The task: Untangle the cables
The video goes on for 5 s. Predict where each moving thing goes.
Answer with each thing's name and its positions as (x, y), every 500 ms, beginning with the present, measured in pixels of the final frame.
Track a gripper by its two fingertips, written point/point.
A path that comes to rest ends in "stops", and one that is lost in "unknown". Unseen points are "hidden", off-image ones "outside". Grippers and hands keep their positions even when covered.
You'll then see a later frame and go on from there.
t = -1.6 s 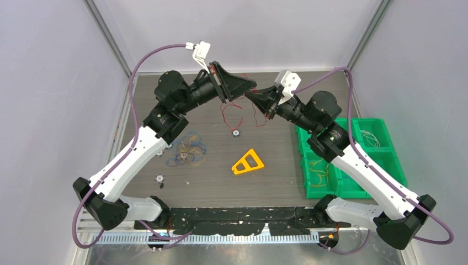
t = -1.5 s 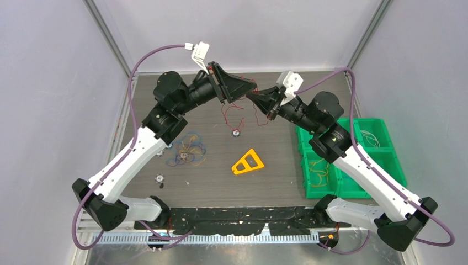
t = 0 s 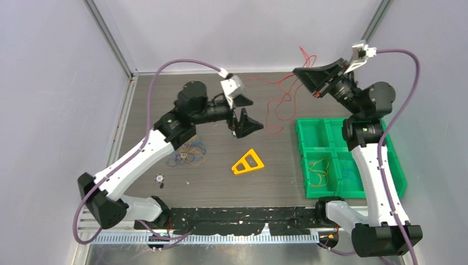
red cable: (287, 94) (326, 98) (354, 106) (358, 123) (340, 122) (337, 123) (340, 130) (341, 136) stops
robot's left gripper: (253, 103)/(263, 125) (212, 106)/(227, 125) (209, 114)/(224, 130) (207, 116)/(223, 130) (206, 118)/(222, 132) (206, 119)/(222, 133) (206, 120)/(221, 133) (206, 120)/(222, 132) (207, 120)/(222, 132) (205, 120)/(221, 131) (186, 124)/(202, 132)
robot's right gripper: (295, 69)/(296, 69) (354, 73)/(355, 73) (362, 100)/(363, 100) (365, 111)/(366, 111) (339, 110)/(339, 110) (335, 112)/(336, 112) (347, 128)/(348, 128) (341, 136)/(341, 136) (336, 137)/(339, 136) (337, 132)/(349, 125) (321, 115)/(337, 105)

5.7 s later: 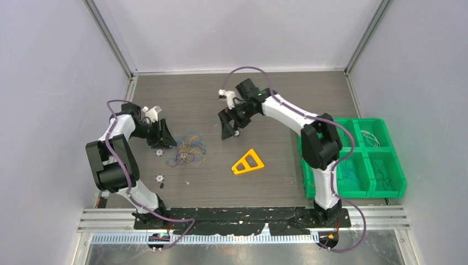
blue cable: (186, 149) (186, 149) (185, 149) (186, 143) (198, 118) (178, 111) (173, 112) (203, 113) (203, 105) (202, 98) (212, 94)
purple cable: (188, 153) (188, 153) (188, 152) (195, 148) (225, 137) (234, 138) stops
orange cable: (191, 152) (191, 152) (192, 152) (200, 149) (235, 138) (242, 137) stops
robot's left gripper: (170, 146)/(176, 144) (179, 146)/(181, 144) (171, 151)/(179, 145) (178, 141)/(178, 141) (162, 102)/(163, 102) (160, 87)/(161, 87) (174, 83)/(174, 83) (186, 75)/(186, 75) (181, 68)/(181, 68) (168, 62)/(168, 62) (176, 101)/(177, 101)
robot's right gripper: (223, 139)/(234, 130) (191, 150)/(202, 139) (195, 151)/(201, 143) (209, 146)/(209, 146) (249, 131)/(249, 130) (250, 134)/(260, 120) (226, 107)/(234, 89) (198, 112)/(201, 105) (196, 117)/(205, 99) (189, 114)/(189, 114) (219, 65)/(220, 65)

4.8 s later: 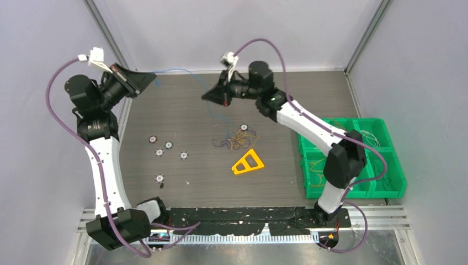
blue cable: (200, 94) (227, 95) (243, 99) (302, 112) (349, 166) (350, 172) stops
robot's left gripper: (155, 74)/(155, 73) (214, 124)/(215, 124) (213, 119)/(221, 124) (199, 118)/(210, 130) (200, 119)/(210, 131) (199, 120)/(209, 134) (200, 120)/(210, 131) (199, 120)/(210, 132) (199, 120)/(210, 131) (195, 120)/(208, 130) (197, 130)/(210, 137)
robot's right gripper: (203, 96)/(203, 96) (221, 61)/(221, 61) (231, 65)/(231, 65) (302, 89)/(302, 88) (348, 127)/(348, 126) (361, 142)/(362, 142) (353, 141)/(353, 141) (347, 151)/(348, 151) (342, 165)/(346, 162) (345, 142)/(363, 129) (261, 131)/(271, 117)

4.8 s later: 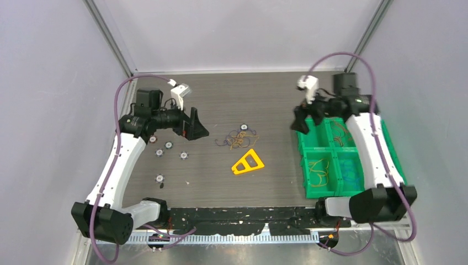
purple cable: (235, 138) (235, 138) (235, 138) (235, 138) (235, 139) (233, 144) (227, 155) (227, 157) (228, 153) (222, 134) (195, 105)
orange cable: (242, 139) (242, 139) (242, 139) (242, 139) (242, 140) (240, 144) (235, 153) (235, 155) (238, 154) (239, 150) (228, 142)
robot's left gripper: (196, 124)/(209, 132) (199, 132)/(212, 138) (199, 131)/(212, 136) (199, 130)/(211, 134) (200, 130)/(212, 133) (212, 134)/(221, 133) (229, 141)/(235, 140) (226, 149)/(232, 148) (229, 154)/(230, 154) (200, 104)/(201, 104) (164, 60)/(165, 60)
robot's right gripper: (292, 127)/(303, 112) (240, 135)/(249, 126) (234, 136)/(240, 132) (240, 139)/(245, 134) (237, 135)/(239, 133) (233, 138)/(233, 138) (235, 146)/(235, 146) (239, 151)/(239, 151) (240, 152)/(240, 152) (262, 160)/(262, 160) (265, 158)/(265, 158)

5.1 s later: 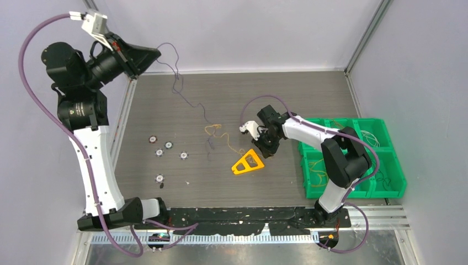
purple cable: (187, 97) (184, 86) (185, 92) (183, 84) (171, 70) (171, 68) (168, 60) (169, 59) (190, 66) (222, 89) (227, 91)
orange cable: (224, 139) (190, 134) (198, 148) (209, 148) (190, 148) (191, 150) (203, 141) (210, 144) (214, 144) stops
robot's left gripper: (159, 50)/(159, 50) (172, 58)/(172, 58) (172, 55)/(172, 55) (162, 31)/(162, 31) (143, 10)/(143, 10) (147, 13)/(147, 13) outside outside (148, 27)/(149, 27) (206, 80)/(206, 80) (198, 64)/(198, 64)
robot's right gripper: (265, 157)/(265, 157) (242, 136)/(250, 120) (198, 127)/(206, 111) (206, 141)/(208, 138) (217, 150)/(223, 140) (193, 123)/(201, 110) (190, 116)/(191, 115) (213, 138)/(218, 129) (216, 127)/(221, 110) (226, 112)/(227, 112) (269, 136)/(275, 125)

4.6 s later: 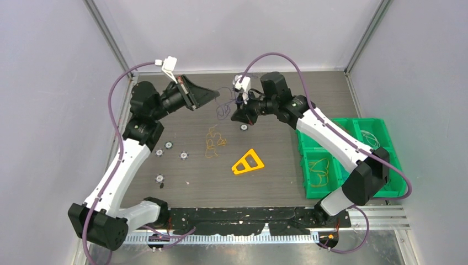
purple cable: (225, 104) (228, 86) (215, 71) (171, 70) (194, 84) (246, 104) (243, 113) (252, 109) (290, 91) (337, 69) (337, 86)
robot's left gripper: (217, 91)/(217, 91) (191, 54)/(192, 54) (185, 38)/(185, 38) (125, 12)/(126, 12) (191, 48)/(191, 48) (235, 70)/(235, 70) (246, 72)/(246, 72) (243, 76)/(243, 76) (231, 65)/(236, 70) (224, 72)/(230, 77) (224, 77)/(230, 81)
robot's right gripper: (233, 118)/(233, 118) (277, 140)/(286, 126) (283, 141)/(293, 127) (280, 133)/(292, 125) (259, 108)/(266, 92) (247, 97)/(251, 75) (240, 98)/(242, 90) (254, 87)/(254, 86) (286, 70)/(286, 70) (352, 30)/(352, 29) (338, 59)/(338, 58)

